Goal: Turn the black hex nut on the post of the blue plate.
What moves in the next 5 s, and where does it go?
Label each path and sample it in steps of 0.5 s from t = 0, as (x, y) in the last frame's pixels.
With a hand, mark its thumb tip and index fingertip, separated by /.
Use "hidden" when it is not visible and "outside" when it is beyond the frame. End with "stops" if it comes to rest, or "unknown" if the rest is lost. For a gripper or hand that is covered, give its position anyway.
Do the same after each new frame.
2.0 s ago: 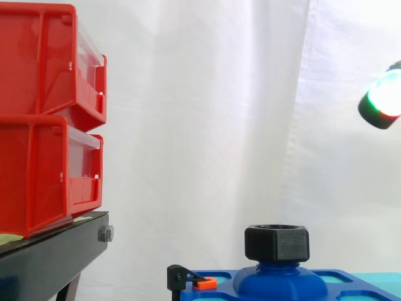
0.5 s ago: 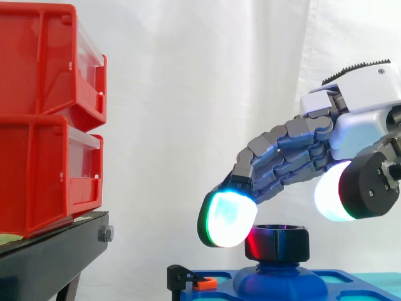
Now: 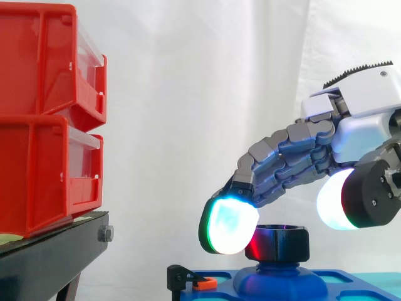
five-fingered robot hand: (331, 224)/(226, 252) (321, 265)/(214, 300) (316, 245)/(211, 283) (321, 214)/(212, 258) (328, 224)/(223, 261) (333, 219)/(232, 257) (333, 215)/(236, 246) (338, 213)/(251, 242) (316, 164)/(229, 192) (318, 182)/(212, 218) (335, 204)/(219, 243)

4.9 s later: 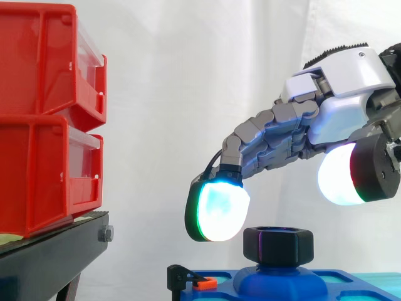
black hex nut: (278, 247) (278, 247) (278, 247) (277, 243) (276, 239) (277, 242) (277, 246) stops
five-fingered robot hand: (333, 200)/(217, 239) (343, 221)/(226, 259) (343, 226)/(231, 258) (343, 224)/(232, 248) (342, 221)/(233, 238) (342, 224)/(232, 242) (325, 245)/(222, 265) (323, 243)/(223, 264) (326, 234)/(228, 255) (330, 216)/(234, 241) (325, 200)/(229, 231)

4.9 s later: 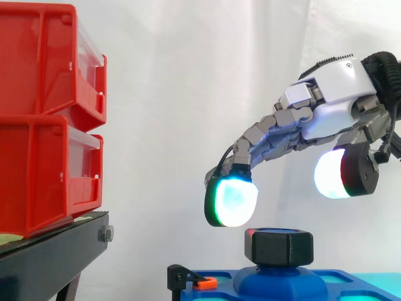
five-fingered robot hand: (327, 194)/(233, 224) (318, 223)/(214, 255) (324, 222)/(220, 253) (330, 222)/(226, 251) (335, 222)/(230, 251) (323, 233)/(222, 260) (323, 235)/(224, 262) (324, 228)/(229, 254) (327, 223)/(235, 249) (332, 216)/(242, 243) (333, 219)/(240, 247)

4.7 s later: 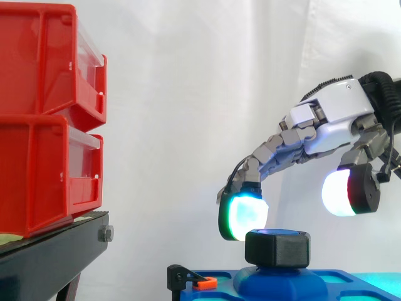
five-fingered robot hand: (334, 213)/(245, 240) (332, 223)/(236, 252) (331, 233)/(227, 265) (336, 237)/(231, 269) (339, 236)/(233, 267) (335, 230)/(232, 257) (334, 226)/(233, 251) (333, 222)/(238, 247) (334, 217)/(243, 241) (329, 204)/(236, 230) (323, 195)/(224, 225)

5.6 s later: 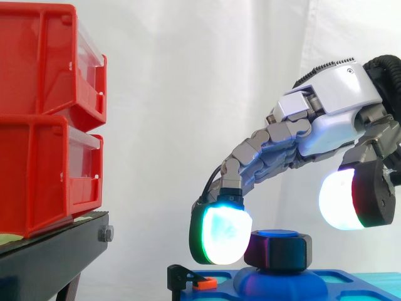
five-fingered robot hand: (334, 226)/(224, 263) (331, 225)/(226, 256) (326, 226)/(226, 253) (327, 225)/(230, 249) (329, 222)/(236, 246) (334, 219)/(244, 243) (336, 221)/(243, 247) (336, 228)/(237, 256) (335, 234)/(232, 263) (332, 239)/(232, 263) (329, 244)/(231, 262)

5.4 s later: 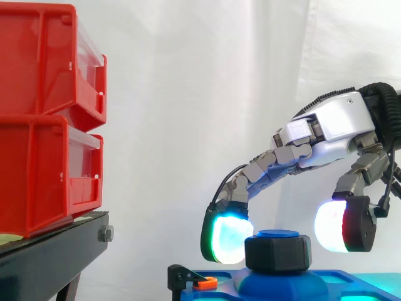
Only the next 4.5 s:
five-fingered robot hand: (327, 248)/(231, 262) (327, 247)/(235, 262) (324, 221)/(233, 239) (314, 209)/(220, 228) (320, 211)/(212, 245) (324, 224)/(216, 268) (323, 242)/(219, 275) (326, 278)/(224, 276) (327, 287)/(228, 276) (326, 287)/(230, 276)

